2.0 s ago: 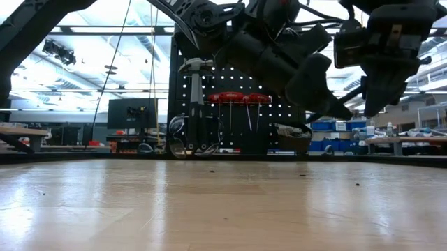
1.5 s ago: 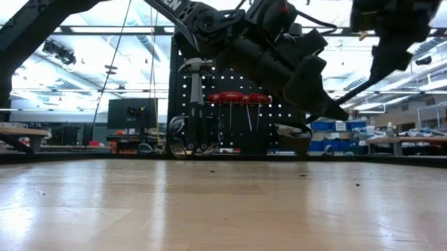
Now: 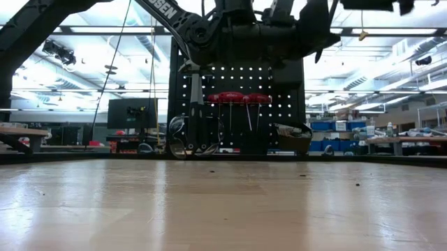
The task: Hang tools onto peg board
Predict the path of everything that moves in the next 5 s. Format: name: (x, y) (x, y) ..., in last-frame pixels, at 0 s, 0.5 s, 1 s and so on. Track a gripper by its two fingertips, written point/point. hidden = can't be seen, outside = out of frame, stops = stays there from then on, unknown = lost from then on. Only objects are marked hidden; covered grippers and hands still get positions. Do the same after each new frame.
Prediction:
slim black hand tool: (327, 29) (325, 13) (326, 17) (325, 24) hidden hidden hidden hidden hidden hidden hidden
robot's left gripper: (337, 37)/(338, 36) (340, 12)/(341, 11) (338, 16)/(339, 15) (330, 39)/(340, 34) (321, 39)/(336, 33) (292, 51)/(304, 42) (262, 65)/(271, 57) (253, 74)/(262, 66) (249, 75)/(258, 68) (245, 80)/(255, 76) (218, 62)/(226, 57)
robot's right gripper: (340, 3)/(344, 9) outside outside outside outside outside (284, 9)/(286, 9) (277, 43)/(283, 43) (292, 10)/(303, 12) (294, 35)/(297, 45) (280, 73)/(284, 81)

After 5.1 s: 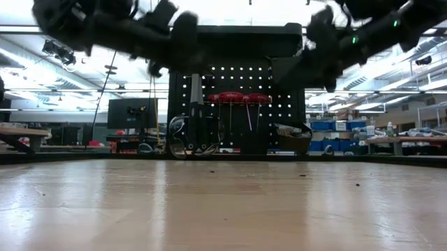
robot's left gripper: (207, 66)/(216, 61) (174, 100)/(184, 98) (162, 80)/(173, 81) (177, 83)/(186, 81) (206, 80)/(214, 77) (207, 79)/(215, 76) (210, 91)/(217, 88) (212, 90)/(219, 87) (213, 88)/(219, 85) (213, 88)/(220, 85) (235, 24)/(242, 24)
robot's right gripper: (279, 83)/(283, 89) (276, 125)/(281, 126) (273, 137)/(276, 135) (267, 133)/(268, 133) (260, 17)/(262, 19) outside (260, 15)/(263, 14) (263, 25)/(266, 23) (257, 21)/(263, 20) (270, 7)/(280, 5) (279, 29)/(287, 26)

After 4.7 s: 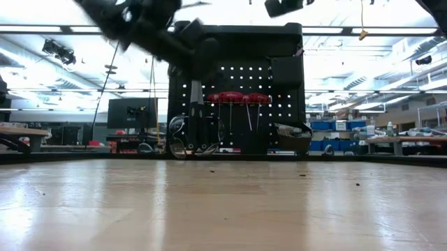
robot's left gripper: (217, 81)/(224, 80) outside (238, 0)/(245, 11) (242, 13)/(247, 28) (242, 20)/(246, 32) (241, 21)/(245, 33) (239, 22)/(244, 34) (234, 26)/(239, 37) (238, 29)/(245, 36) (239, 11)/(248, 14) (236, 15)/(243, 17)
robot's right gripper: (274, 16)/(283, 13) (280, 35)/(288, 31) (276, 42)/(283, 38) (269, 42)/(275, 38) (263, 40)/(269, 37) (257, 38)/(262, 36) (253, 36)/(258, 35) (258, 20)/(263, 19) (266, 19)/(270, 21) (252, 17)/(256, 21) (246, 17)/(250, 20)

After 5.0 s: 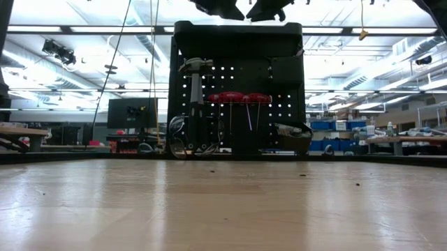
robot's left gripper: (236, 15)/(243, 17) (228, 15)/(236, 16) (219, 10)/(227, 12) (217, 14)/(225, 16) (217, 17)/(225, 18) (216, 20)/(224, 22) (213, 23)/(220, 26) (211, 21)/(218, 26) (208, 10)/(213, 17) outside/(204, 4) outside
robot's right gripper: (246, 17)/(250, 20) (238, 36)/(244, 39) (253, 45)/(259, 46) (253, 23)/(259, 24) (262, 29)/(268, 25) (260, 35)/(264, 32) (242, 33)/(244, 32) (233, 29)/(235, 29) (231, 21)/(233, 21) (246, 22)/(249, 21) (232, 31)/(232, 31)

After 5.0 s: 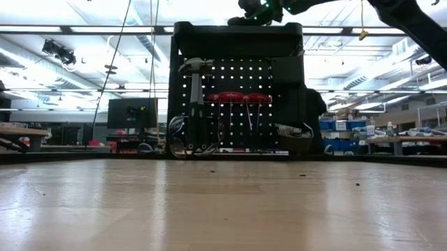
robot's left gripper: outside outside/(196, 2) (186, 7)/(191, 11) (181, 10)/(186, 14) (181, 15)/(185, 18) (185, 11)/(191, 11) (192, 11)/(198, 11) (200, 14)/(203, 14) (201, 27)/(206, 30) (188, 13)/(195, 17) (187, 5)/(194, 9)
robot's right gripper: (232, 31)/(232, 31) (221, 21)/(222, 21) (229, 12)/(230, 12) (234, 21)/(235, 22) (241, 20)/(243, 22) (264, 27)/(266, 26) (262, 39)/(263, 38) (246, 40)/(247, 39) (241, 36)/(241, 36) (237, 28)/(237, 28) (237, 30)/(237, 30)

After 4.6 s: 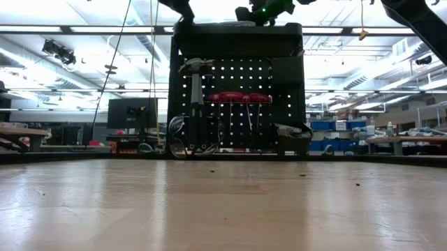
black C-clamp: hidden hidden hidden hidden hidden (184, 26) (187, 18) (190, 4) (182, 21) (173, 38) (135, 77)
robot's left gripper: (187, 13)/(194, 17) (186, 4)/(193, 9) (186, 13)/(194, 19) (187, 21)/(192, 24) (188, 16)/(190, 18) (184, 1)/(187, 4) (192, 2)/(195, 4) outside outside outside (136, 74)/(133, 69)

